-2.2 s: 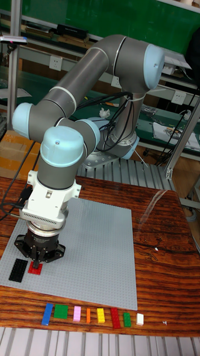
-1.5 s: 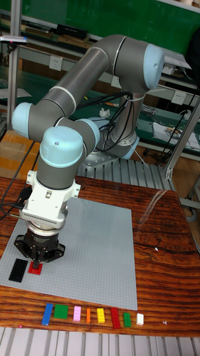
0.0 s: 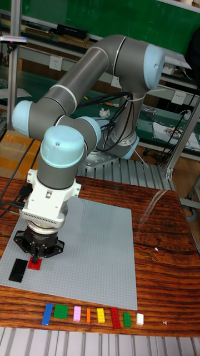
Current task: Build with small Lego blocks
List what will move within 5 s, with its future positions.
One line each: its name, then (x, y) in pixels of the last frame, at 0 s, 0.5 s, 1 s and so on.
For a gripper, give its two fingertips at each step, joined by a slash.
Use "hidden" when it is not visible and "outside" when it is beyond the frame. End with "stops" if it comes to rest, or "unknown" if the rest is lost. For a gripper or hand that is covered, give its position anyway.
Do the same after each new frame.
black two-finger gripper: (33, 262)/(36, 263) (33, 262)/(35, 263) (33, 262)/(35, 263) (32, 267)/(35, 268) (32, 271)/(34, 272) (32, 268)/(35, 269) (33, 265)/(36, 266) (35, 266)/(37, 267) (36, 268)/(39, 269) stops

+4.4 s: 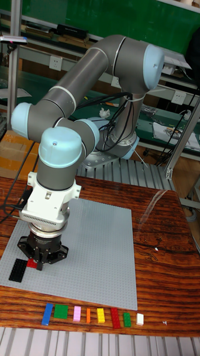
black two-finger gripper: (38, 270)/(40, 270) (37, 268)/(40, 269) (37, 267)/(39, 268) (34, 262)/(36, 263) (32, 262)/(34, 262) (31, 262)/(33, 263) stops

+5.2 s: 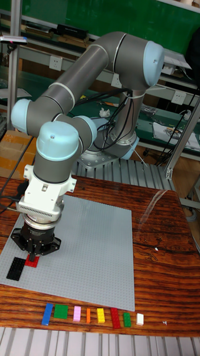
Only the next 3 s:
black two-finger gripper: (30, 261)/(33, 262) (30, 261)/(33, 262) (34, 259)/(37, 260) (39, 257)/(42, 257) (38, 264)/(40, 265) (32, 278)/(35, 279) (30, 284)/(33, 285)

